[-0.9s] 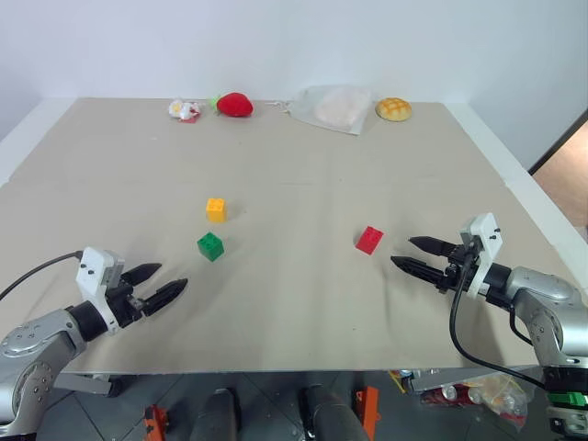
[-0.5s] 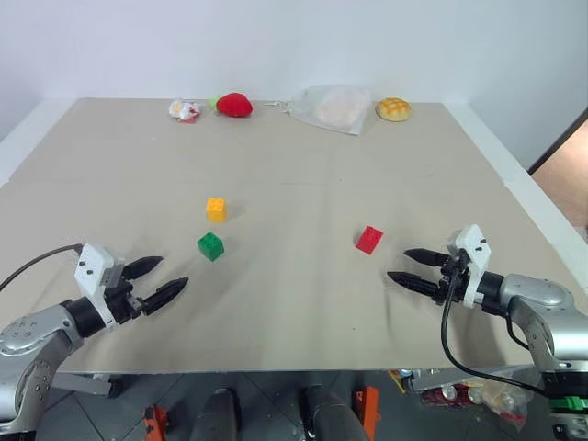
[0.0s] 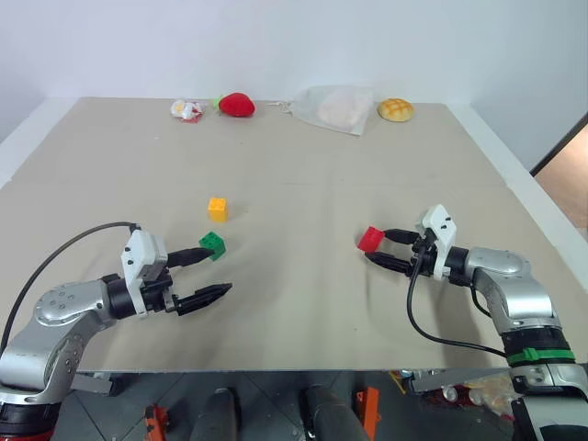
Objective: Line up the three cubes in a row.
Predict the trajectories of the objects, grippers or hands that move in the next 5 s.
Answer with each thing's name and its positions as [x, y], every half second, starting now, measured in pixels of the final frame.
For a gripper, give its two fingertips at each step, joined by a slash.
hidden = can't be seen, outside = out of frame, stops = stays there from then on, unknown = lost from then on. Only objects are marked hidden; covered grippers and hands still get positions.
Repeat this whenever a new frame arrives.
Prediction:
red cube: [371, 240] [367, 242] [375, 275] [363, 277] [361, 277] [360, 278] [362, 279] stops
green cube: [212, 245] [210, 246] [210, 246] [210, 246] [210, 246] [207, 248] [209, 247] [212, 244] [241, 250] [291, 272] [311, 280]
left gripper: [215, 252]/[232, 285] [229, 254]/[243, 289] [210, 259]/[226, 289] [204, 256]/[221, 284] [187, 256]/[207, 279] [171, 255]/[194, 270] [191, 248]/[217, 263] [205, 241]/[227, 253] [236, 246]/[251, 258] [289, 264]/[299, 283] [298, 267]/[307, 290]
right gripper: [381, 232]/[364, 254] [373, 234]/[359, 246] [374, 262]/[370, 285] [362, 264]/[360, 286] [358, 262]/[359, 293] [395, 202]/[391, 235] [369, 210]/[367, 244] [351, 221]/[351, 255] [358, 221]/[355, 255] [373, 223]/[367, 255] [375, 220]/[369, 252]

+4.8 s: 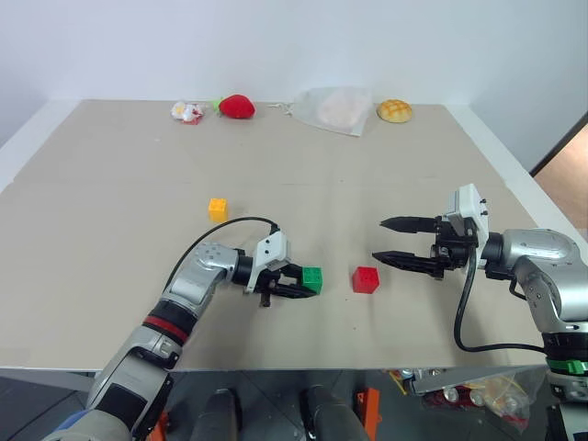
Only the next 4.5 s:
yellow cube: [219, 209] [219, 209] [219, 209] [219, 209] [219, 209] [217, 216] [216, 243] [241, 266] [256, 276] [259, 278]
left gripper: [311, 271]/[318, 293] [280, 260]/[290, 287] [249, 249]/[261, 280] [215, 223]/[237, 245] [208, 211]/[235, 224] [210, 211]/[235, 222] [213, 236]/[232, 253] [252, 261]/[257, 280] [271, 272]/[271, 291] [273, 272]/[273, 292]
right gripper: [379, 223]/[371, 255] [370, 215]/[366, 249] [362, 207]/[360, 243] [337, 211]/[338, 248] [323, 216]/[325, 252] [329, 217]/[328, 253] [339, 214]/[336, 250] [350, 238]/[351, 277] [354, 241]/[354, 281] [354, 234]/[352, 273]

